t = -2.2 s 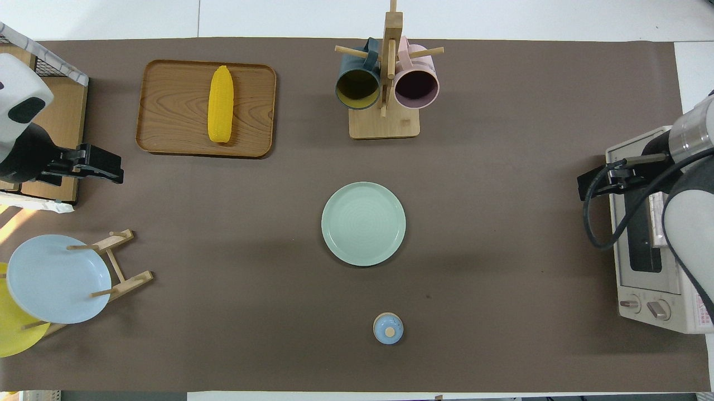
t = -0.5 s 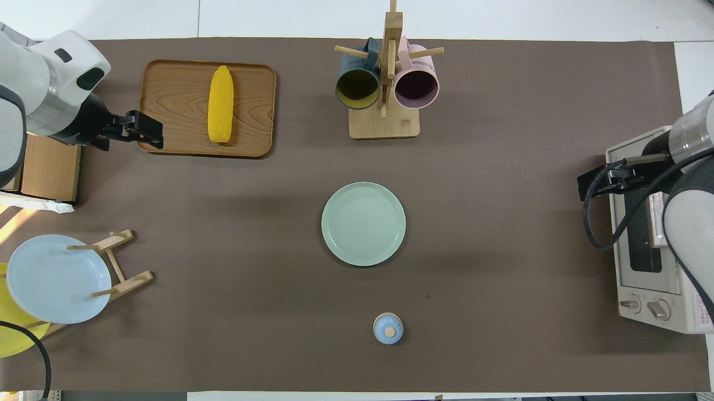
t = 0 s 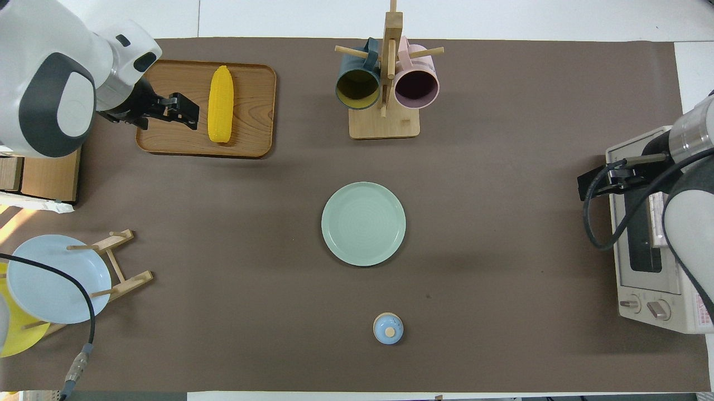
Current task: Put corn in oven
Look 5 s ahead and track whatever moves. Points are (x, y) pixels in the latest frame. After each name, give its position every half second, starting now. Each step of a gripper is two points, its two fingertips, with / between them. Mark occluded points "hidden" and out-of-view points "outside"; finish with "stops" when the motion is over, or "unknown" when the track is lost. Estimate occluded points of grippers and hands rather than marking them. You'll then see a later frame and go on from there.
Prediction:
yellow corn cob: (221, 104) (221, 104) (221, 104) (221, 104) (221, 103) (221, 102) (256, 124) (323, 178) (363, 217) (369, 229) (365, 224)
robot's left gripper: (196, 121)/(151, 120) (221, 107)/(181, 105) (229, 104)/(191, 102) (235, 108)/(198, 105) (236, 109)/(203, 106) (232, 109)/(210, 108) (250, 108)/(224, 111) (342, 178)/(316, 181) (382, 229)/(358, 230) (380, 233)/(357, 235) (382, 228)/(342, 231)
robot's right gripper: (644, 189)/(585, 194) (644, 189)/(585, 194) (644, 189)/(585, 194) (644, 189)/(585, 194) (644, 189)/(585, 194) (644, 189)/(585, 194) (644, 189)/(585, 194) (644, 189)/(585, 194) (675, 188)/(618, 192) (653, 192)/(636, 193) (655, 202)/(655, 202)

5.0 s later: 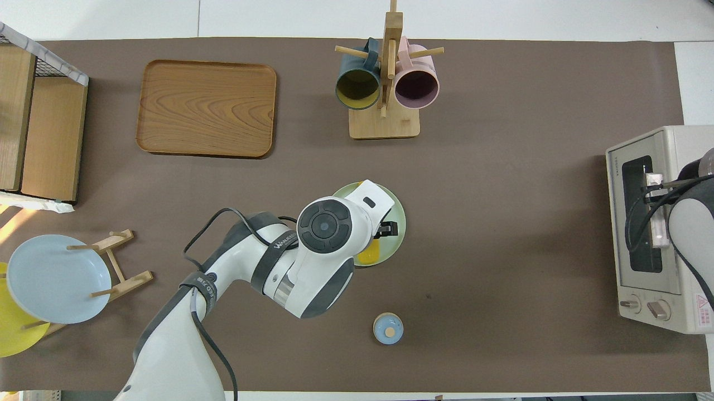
yellow corn cob: (365, 224) (365, 224) (365, 224) (365, 224) (365, 224) (365, 224) (365, 224) (365, 224) (379, 219) (410, 205) hidden
light green plate: (364, 224) (364, 224) (364, 224) (364, 224) (364, 224) (364, 224) (364, 224) (364, 224) (374, 220) (400, 208) hidden
oven door with glass window: (644, 212) (627, 213) (609, 214) (585, 217) (579, 218) stops
robot's left gripper: (382, 228)/(342, 231) (334, 199)/(289, 203) (219, 155)/(169, 159) (124, 181)/(69, 180) (118, 187)/(61, 184) (121, 181)/(64, 178) (128, 181)/(70, 177) (125, 181)/(68, 177) (123, 181)/(65, 177) (120, 180)/(62, 177) (117, 180)/(59, 177)
robot's right gripper: (655, 202)/(655, 202) (640, 202)/(640, 202) (574, 206)/(574, 206) (541, 208)/(541, 209) (519, 204)/(519, 204) (446, 185)/(424, 184) (335, 212)/(314, 210) (332, 224)/(313, 223) (337, 225)/(335, 225) (371, 208)/(370, 208) (488, 186)/(486, 186)

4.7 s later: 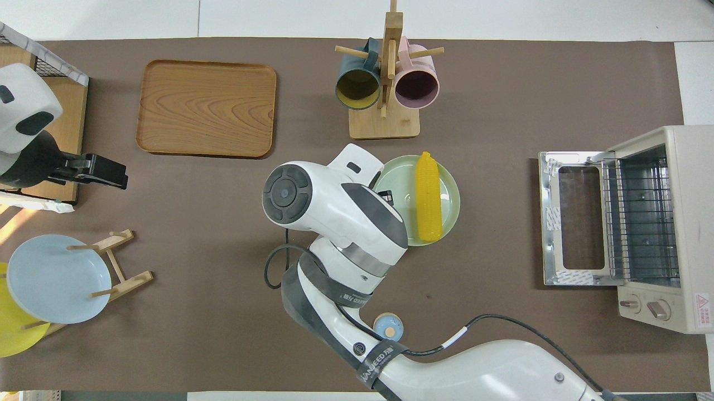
yellow corn cob: (427, 197) hidden hidden hidden hidden hidden (637, 215) (637, 215) (641, 214) (643, 214) hidden
light green plate: (415, 200) hidden hidden hidden hidden hidden (643, 217) (643, 217) (645, 217) (645, 217) (655, 217)
oven door with glass window: (579, 218) (579, 218) (579, 218) (579, 218) (579, 218) (579, 218) (579, 218) (579, 218) (582, 217) (583, 217) (619, 214)
robot's right gripper: (412, 190)/(410, 191) (535, 196)/(534, 196) (589, 208)/(587, 209) (605, 219)/(600, 219) (609, 217)/(589, 219) (566, 198)/(557, 199) (514, 210)/(514, 210) (527, 216)/(526, 216) (540, 215)/(540, 215) (606, 207)/(605, 207) (665, 203)/(665, 203)

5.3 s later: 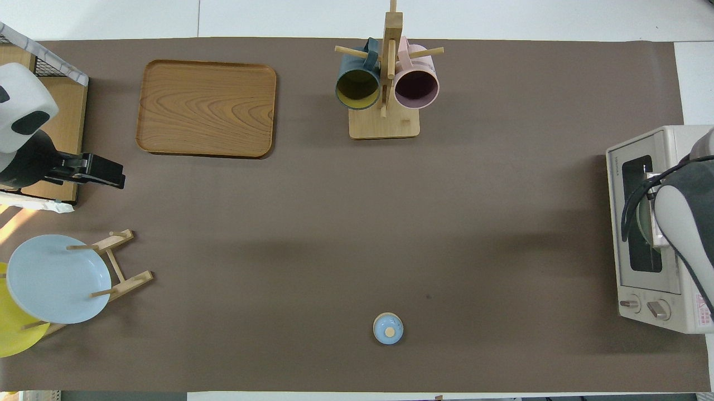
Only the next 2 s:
robot's right gripper: (668, 198)/(667, 198) (670, 180)/(648, 184) (683, 178)/(622, 186) (682, 176)/(619, 186) (691, 176)/(628, 185)

